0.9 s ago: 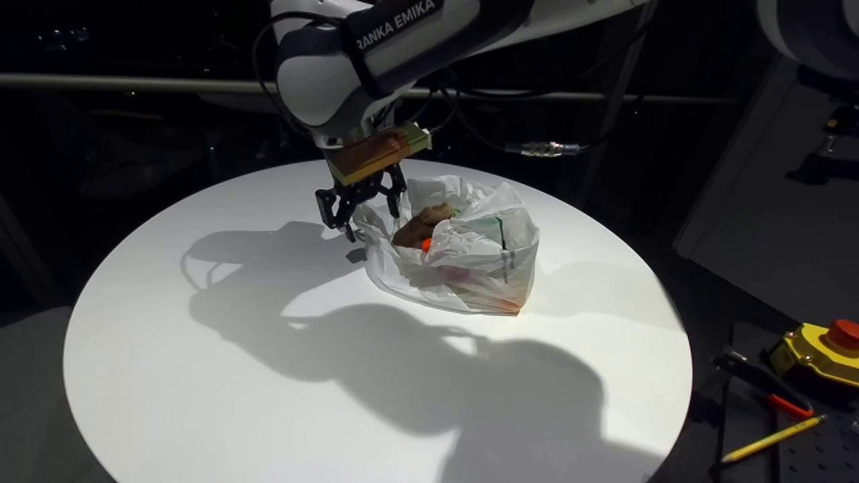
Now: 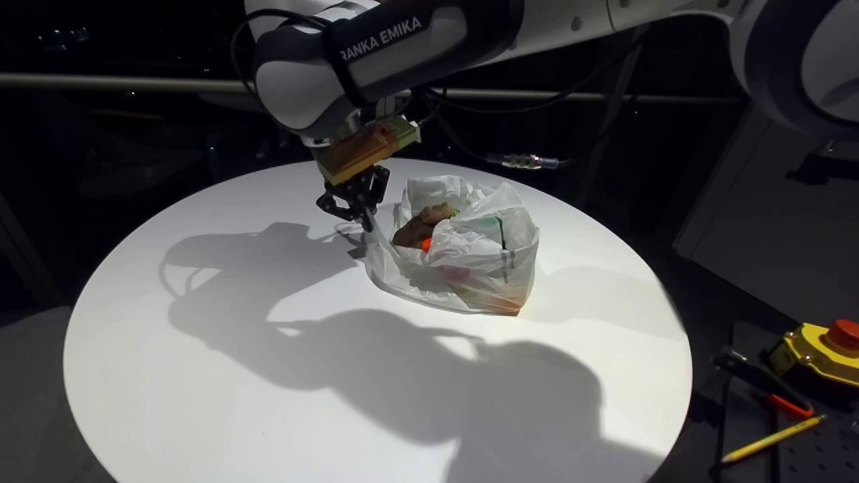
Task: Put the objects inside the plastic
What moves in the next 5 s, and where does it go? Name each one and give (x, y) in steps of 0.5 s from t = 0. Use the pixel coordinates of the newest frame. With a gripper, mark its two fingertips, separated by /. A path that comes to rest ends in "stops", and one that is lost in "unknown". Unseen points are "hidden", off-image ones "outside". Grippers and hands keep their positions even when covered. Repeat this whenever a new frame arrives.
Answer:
white plastic bag: (452, 247) (452, 246) (438, 233) (416, 226) (420, 233) (409, 233) stops
brown plush toy: (423, 225) (423, 225) (411, 212) (391, 200) (389, 208) (382, 211) stops
gripper: (375, 225)/(370, 228) (367, 220)/(367, 220) (349, 170)/(349, 170) (353, 141)/(353, 141) (380, 164)/(380, 165) (396, 135)/(371, 144) (382, 119)/(329, 143) (375, 175)/(335, 203) (388, 206)/(367, 234) (398, 232)/(388, 260) (393, 233)/(389, 245)

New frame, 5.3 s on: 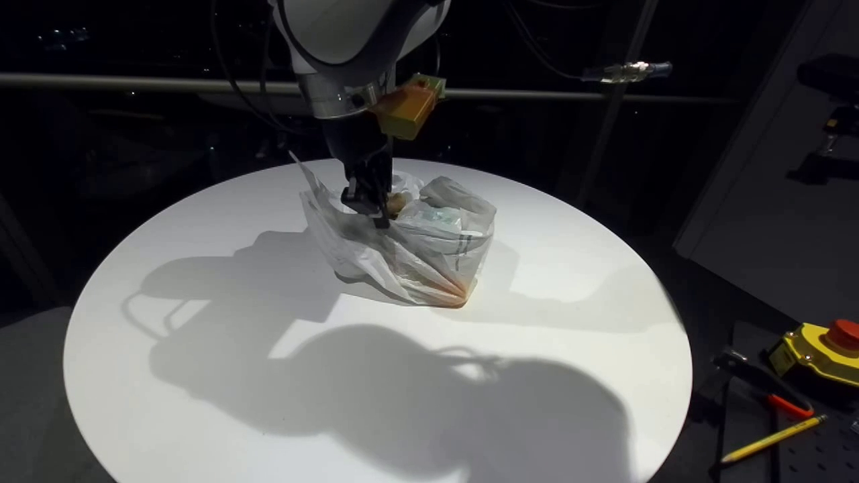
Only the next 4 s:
white plastic bag: (405, 235) (403, 234) (399, 219) (396, 212) (403, 223) stops
gripper: (386, 224)/(386, 225) (393, 212)/(392, 212) (395, 161)/(395, 161) (399, 121)/(398, 123) (428, 85)/(398, 109) outside (531, 6)/(448, 10) (635, 135)/(581, 143) (639, 148)/(586, 161)

